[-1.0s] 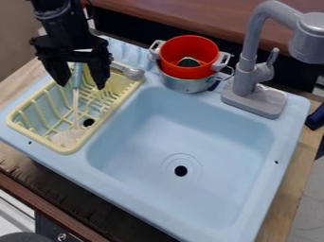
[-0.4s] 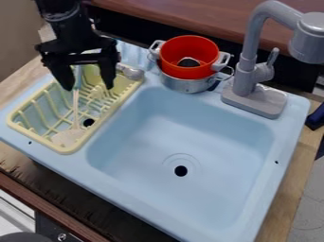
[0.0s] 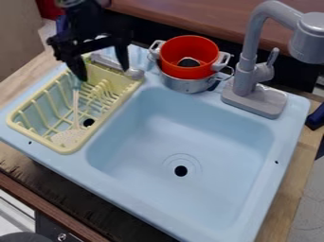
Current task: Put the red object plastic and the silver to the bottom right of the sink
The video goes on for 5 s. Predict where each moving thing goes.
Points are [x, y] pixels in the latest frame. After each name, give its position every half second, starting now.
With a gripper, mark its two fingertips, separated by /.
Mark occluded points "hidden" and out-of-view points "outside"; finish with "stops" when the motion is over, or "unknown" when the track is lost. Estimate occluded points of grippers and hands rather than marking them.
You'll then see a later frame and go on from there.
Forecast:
red plastic pot: [189, 57] [189, 57] [189, 57] [189, 57] [189, 57] [189, 57] [190, 57] [174, 69] [158, 81] [142, 93] [170, 118]
silver metal pot: [189, 71] [189, 71] [189, 71] [189, 71] [189, 71] [189, 71] [189, 71] [176, 84] [162, 96] [149, 109] [174, 136]
black and white toy sushi: [189, 65] [189, 65] [189, 65] [189, 65] [189, 65] [195, 63] [195, 63] [177, 75] [158, 88] [140, 101] [165, 126]
black robot gripper: [84, 81]/[126, 70] [116, 71]/[154, 54] [133, 71]/[167, 53] [139, 74]/[172, 55] [139, 81]/[172, 62] [147, 90]/[180, 68] [161, 87]/[178, 70] [144, 97]/[159, 83] [128, 107]/[140, 95] [111, 117]/[121, 107] [135, 138]/[146, 130]

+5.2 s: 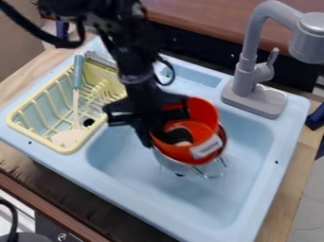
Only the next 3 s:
red plastic pot: [185, 129] [207, 144] [216, 149] stops
silver metal pot: [189, 149] [209, 161] [216, 160] stops
black and white toy sushi: [179, 137] [200, 152] [221, 156] [220, 157] [218, 158] stops
black robot gripper: [148, 147]/[161, 139] [171, 162]/[183, 154] [175, 162]/[196, 158] [152, 144]/[179, 143] [128, 125]/[162, 128] [105, 107]/[145, 114] [97, 77]/[134, 84]

